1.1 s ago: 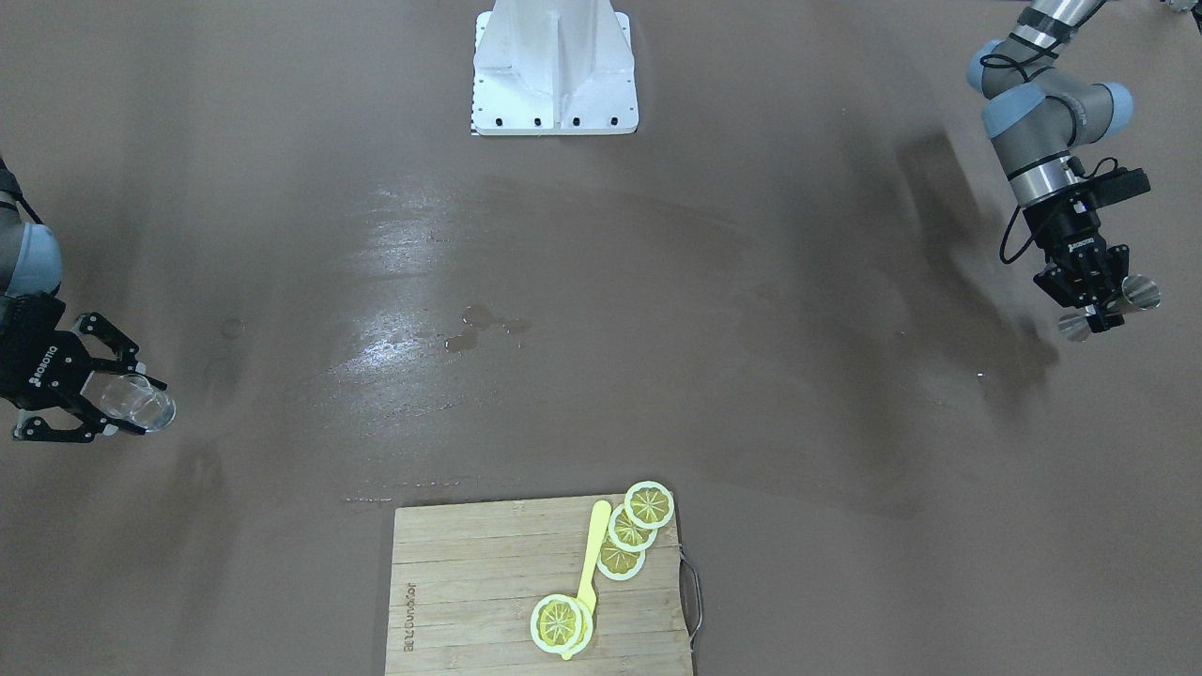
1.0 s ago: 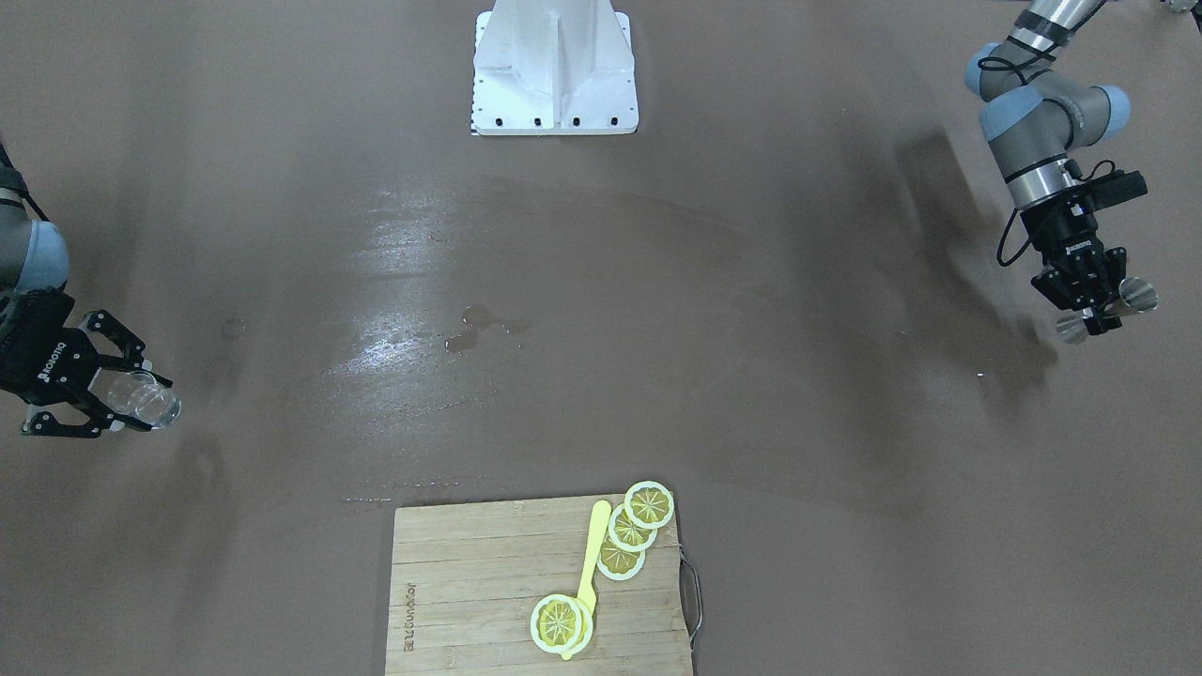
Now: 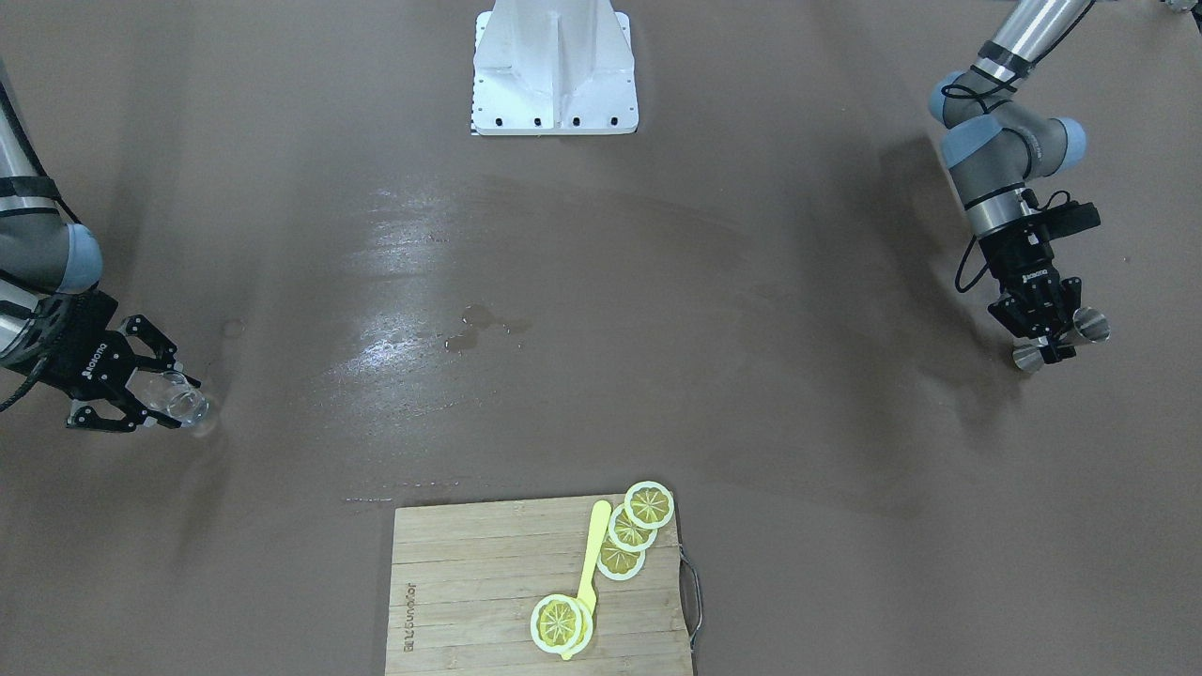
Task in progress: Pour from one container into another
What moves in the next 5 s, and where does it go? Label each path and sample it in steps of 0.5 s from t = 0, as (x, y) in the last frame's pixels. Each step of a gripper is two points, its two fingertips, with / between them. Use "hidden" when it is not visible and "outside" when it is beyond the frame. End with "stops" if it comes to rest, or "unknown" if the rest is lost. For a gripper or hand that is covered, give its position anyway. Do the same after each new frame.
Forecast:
robot's left gripper: (1067, 359)/(1056, 363) (1066, 358)/(1050, 364) (1069, 342)/(1022, 357) (1023, 296)/(968, 303) (945, 258)/(889, 256) (873, 270)/(808, 262) (914, 330)/(845, 315) (1113, 342)/(1038, 331) outside/(1185, 300) outside outside
robot's right gripper: (197, 389)/(180, 423) (198, 391)/(182, 424) (201, 385)/(179, 430) (200, 374)/(168, 437) (193, 373)/(161, 437) (161, 383)/(122, 449) (139, 394)/(87, 463) outside outside outside outside

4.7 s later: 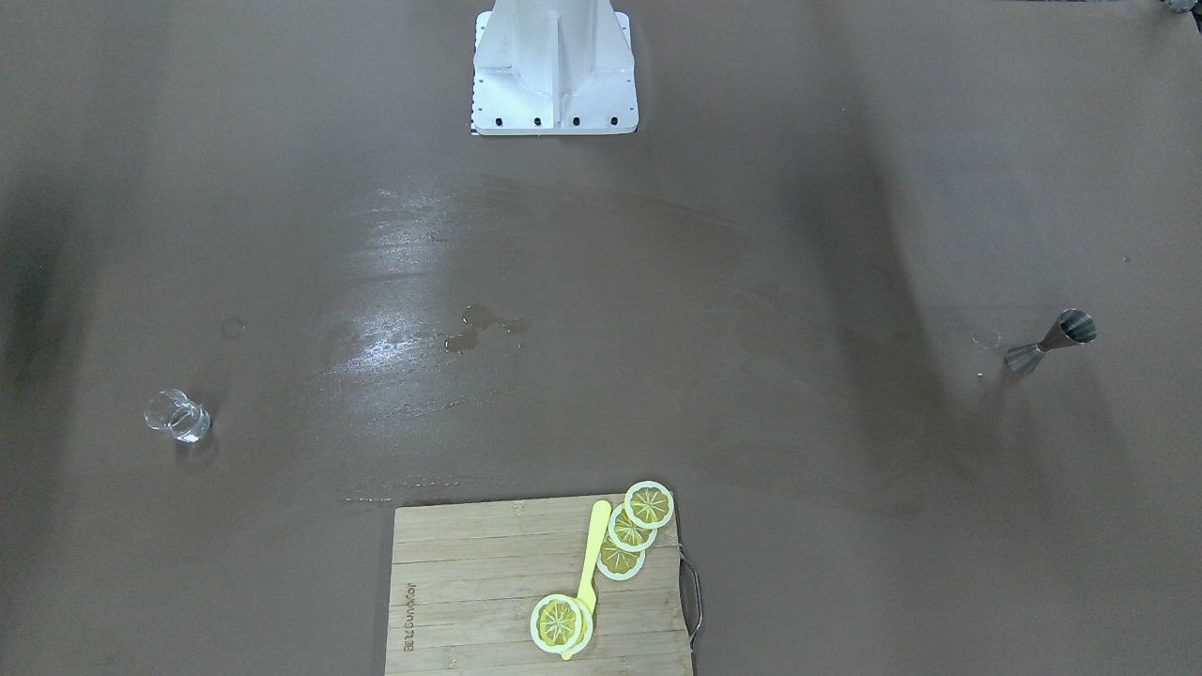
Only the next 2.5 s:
robot's left gripper: outside outside outside outside/(1191, 173) outside/(1193, 162) outside

